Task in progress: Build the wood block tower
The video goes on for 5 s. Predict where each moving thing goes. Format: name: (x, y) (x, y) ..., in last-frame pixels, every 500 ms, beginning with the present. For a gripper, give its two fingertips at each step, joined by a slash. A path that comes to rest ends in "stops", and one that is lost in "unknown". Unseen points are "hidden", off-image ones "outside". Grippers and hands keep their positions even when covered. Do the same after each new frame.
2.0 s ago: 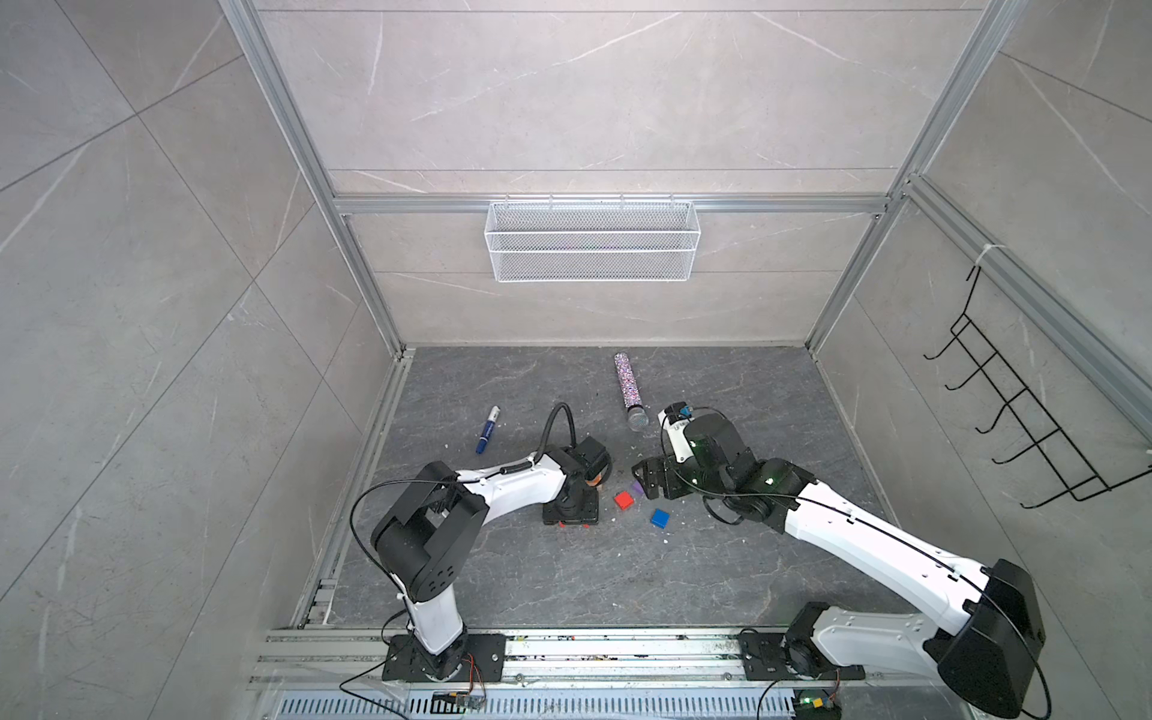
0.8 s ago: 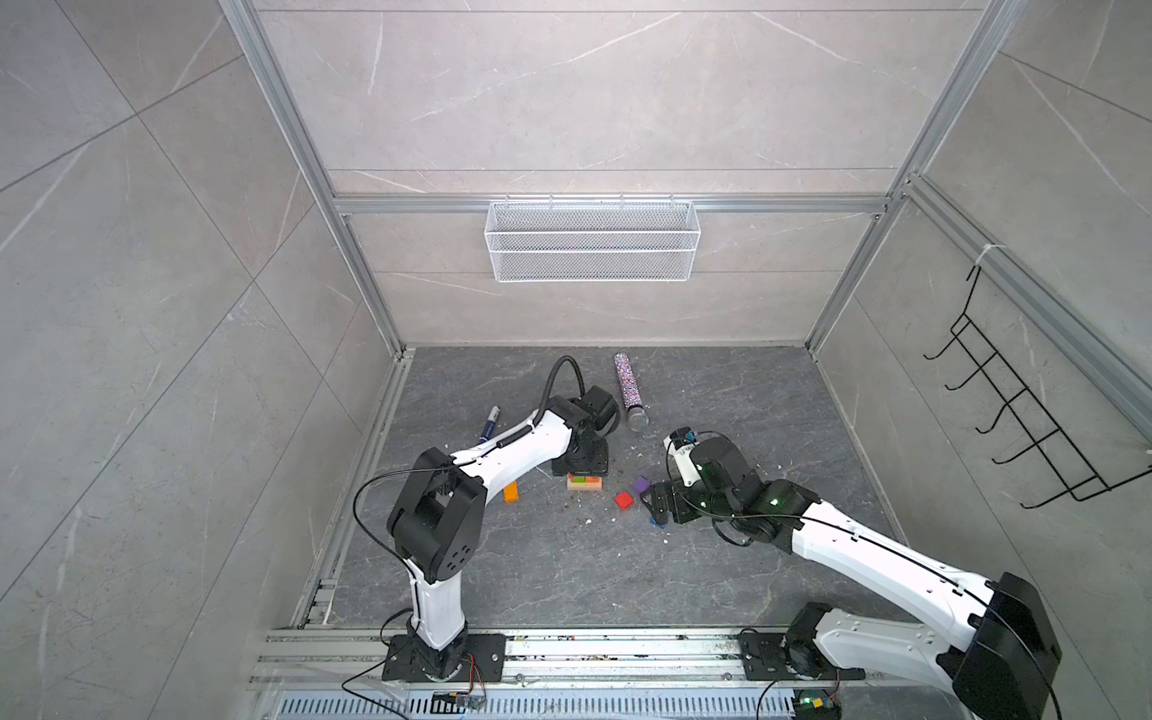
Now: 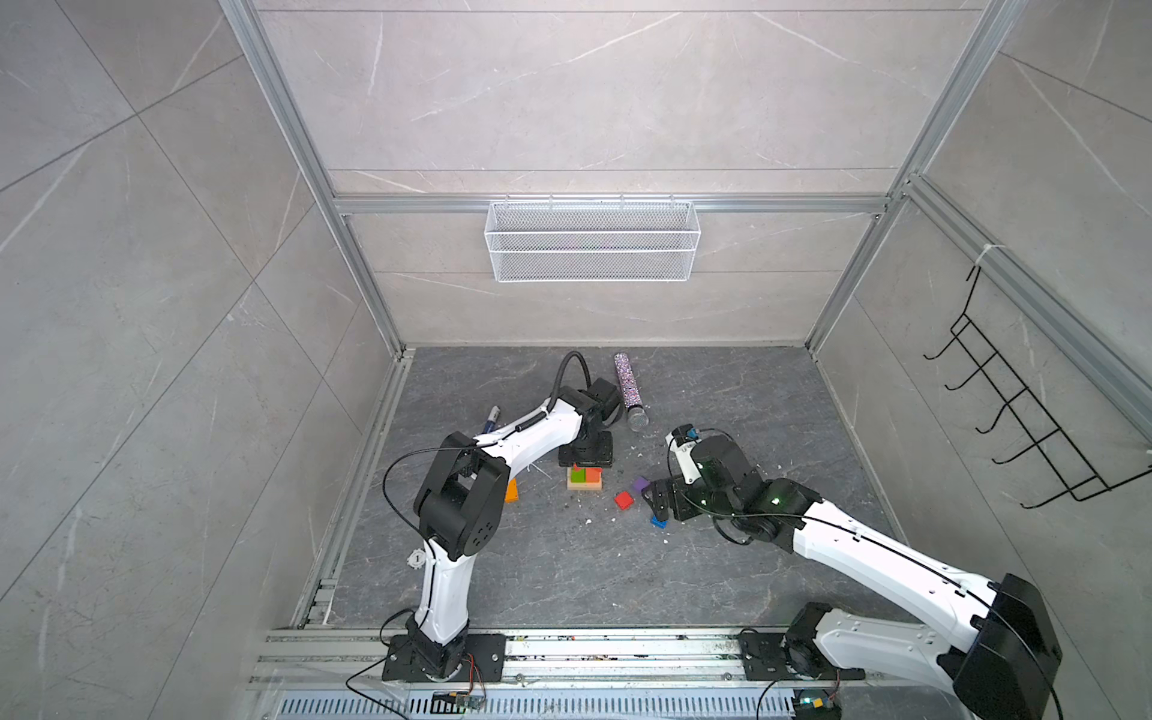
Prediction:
left gripper: (569, 463)/(601, 463) (569, 463)/(601, 463) (569, 463)/(601, 463) (569, 464)/(601, 464) (569, 464)/(601, 464) (565, 466)/(603, 466) (562, 465)/(603, 465) (558, 463)/(598, 462) (554, 461)/(594, 459) (490, 497)/(533, 486) (490, 500)/(535, 484)

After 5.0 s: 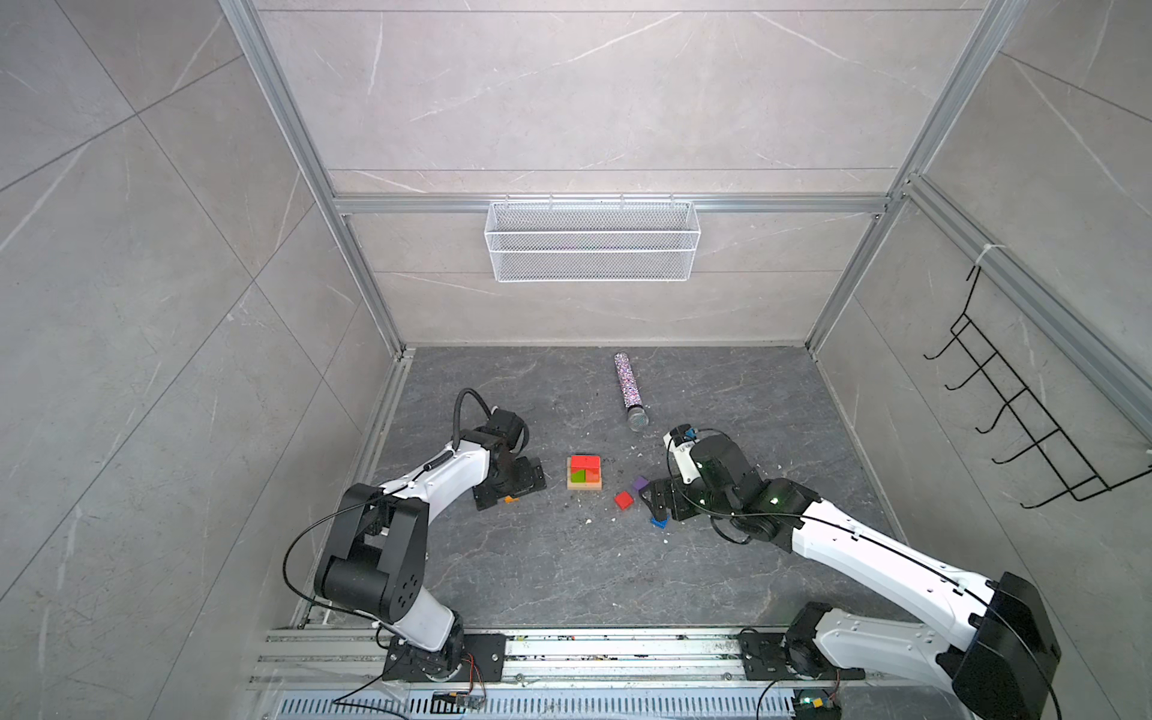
left gripper: (490, 500)/(535, 484) (495, 500)/(536, 484) (500, 499)/(541, 477) (506, 488)/(545, 468) (495, 477)/(538, 466) stops

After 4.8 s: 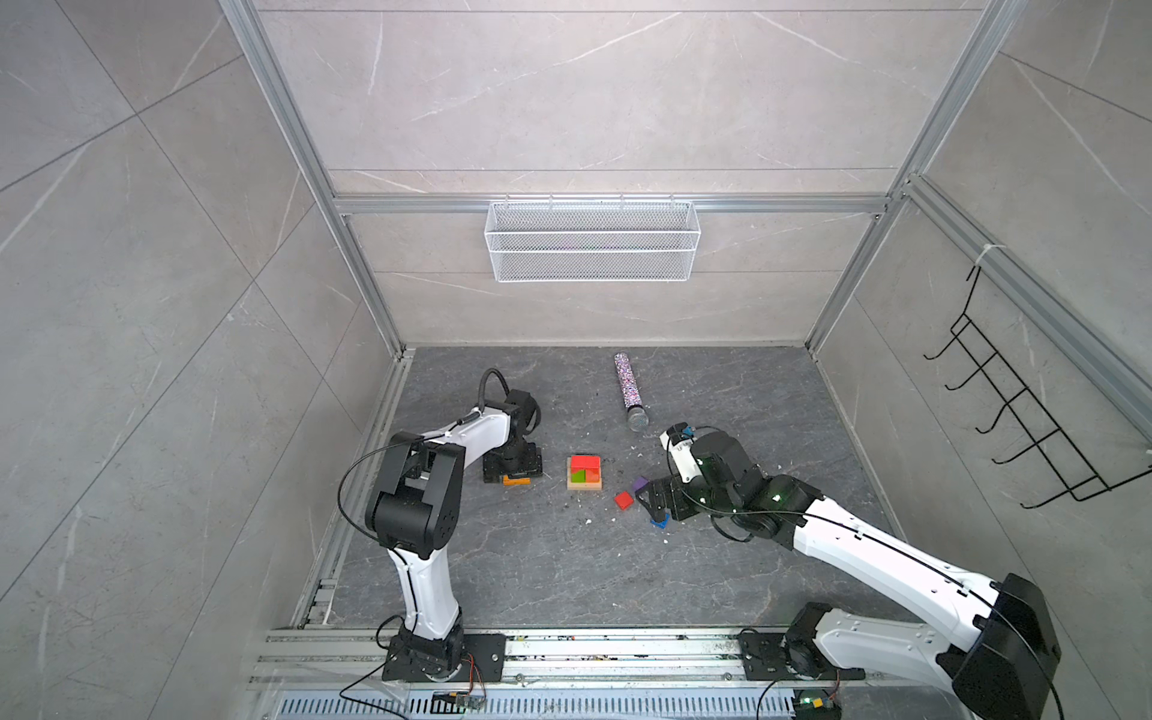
orange rectangular block: (517, 479) (517, 479) (518, 479) (525, 474) (529, 472) hidden (578, 458) stops
left gripper: (495, 479)/(536, 475) (499, 479)/(535, 477) (502, 479)/(533, 477) (509, 474)/(541, 471) (522, 468)/(554, 465) (544, 460)/(576, 459) (561, 457)/(593, 458) stops

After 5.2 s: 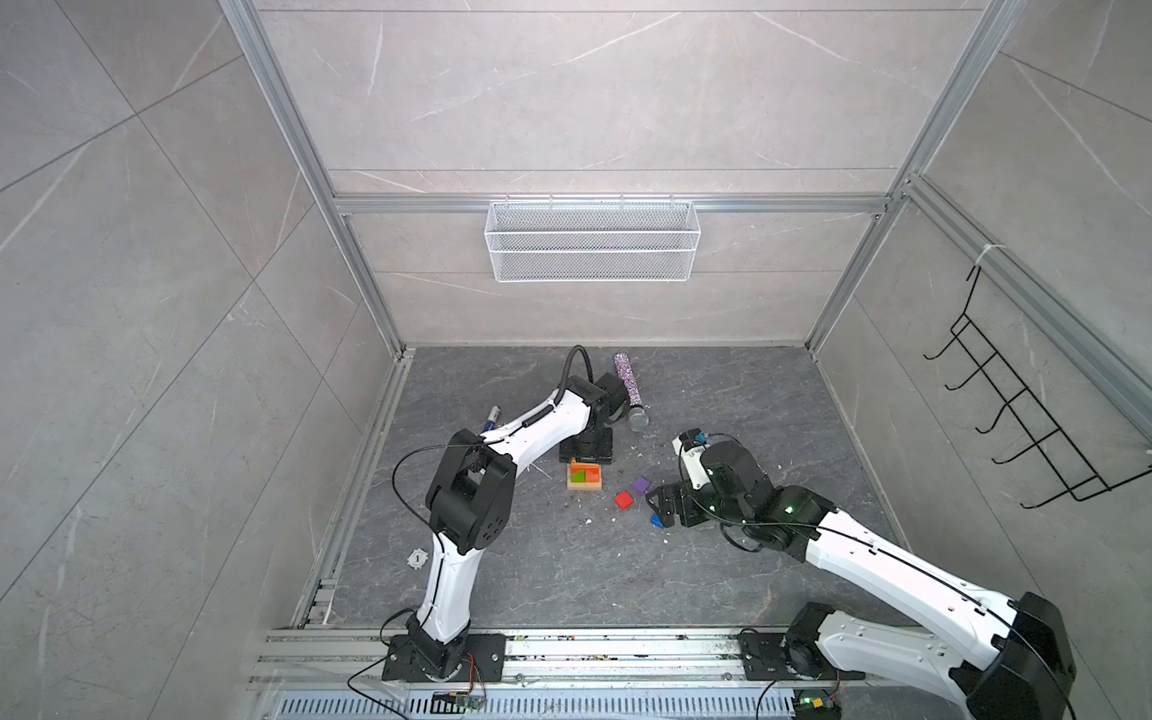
left gripper: (569, 459)/(601, 461) (564, 459)/(606, 461) (562, 455)/(609, 458) (556, 453)/(604, 455) (543, 455)/(591, 455) (510, 463)/(558, 459) (493, 473)/(540, 468) stops
right gripper: (664, 526)/(648, 499) (664, 526)/(648, 499) (662, 522)/(648, 496) (659, 518)/(649, 492) (656, 514)/(651, 485) (648, 518)/(658, 497) (639, 525)/(677, 524) (643, 524)/(675, 524) (641, 520)/(666, 524) (643, 518)/(661, 522) (627, 498)/(645, 500)

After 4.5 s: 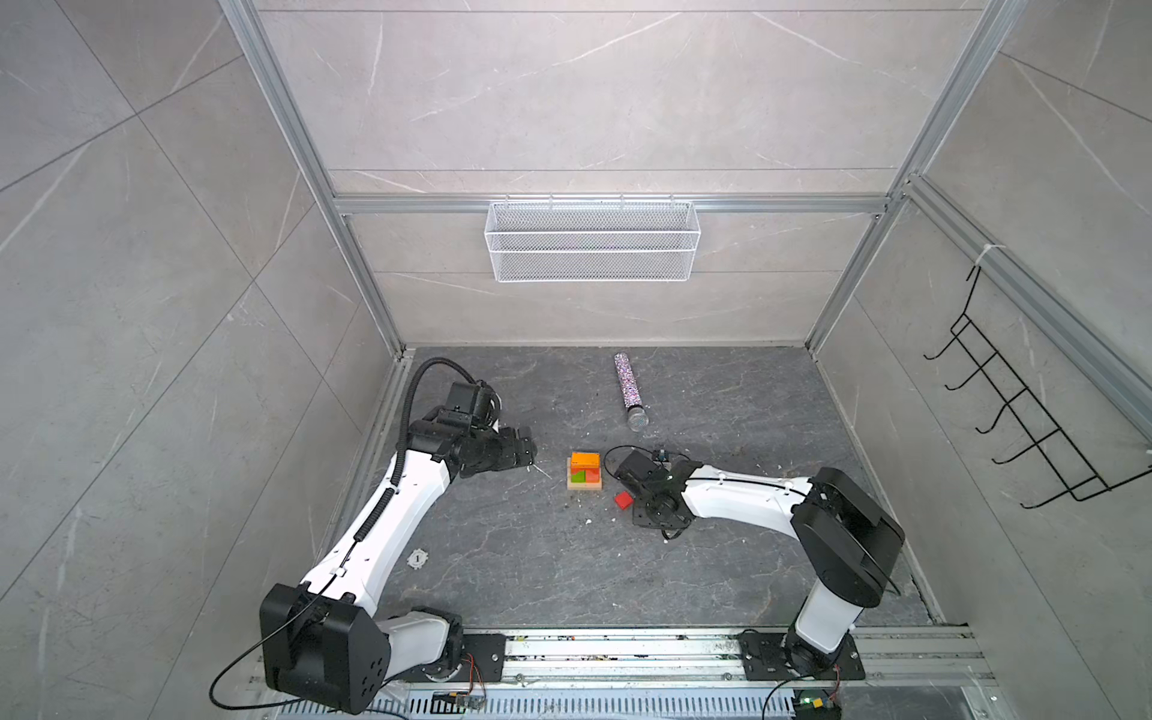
right gripper: (643, 518)/(661, 522) (627, 498)/(645, 500) (612, 477)/(629, 478) (598, 463)/(615, 463) (587, 458)/(603, 458) (576, 454)/(592, 454) (576, 457)/(594, 457) stops

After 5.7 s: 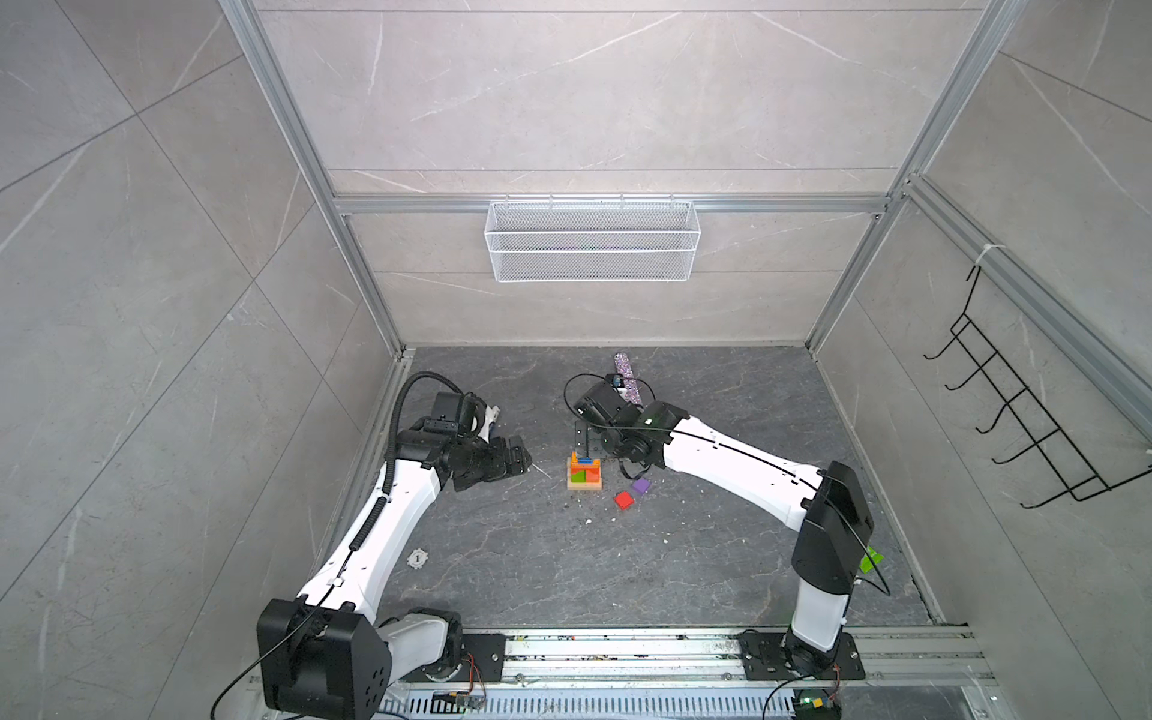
right gripper: (580, 455)/(616, 455) (602, 468)/(635, 463) (625, 480)/(654, 471) (637, 490)/(664, 477) (634, 493)/(659, 481) (635, 492)/(654, 482) (630, 486)/(647, 479) (622, 477)/(638, 473) (614, 468)/(630, 467) (597, 460)/(613, 460) (580, 454)/(596, 454)

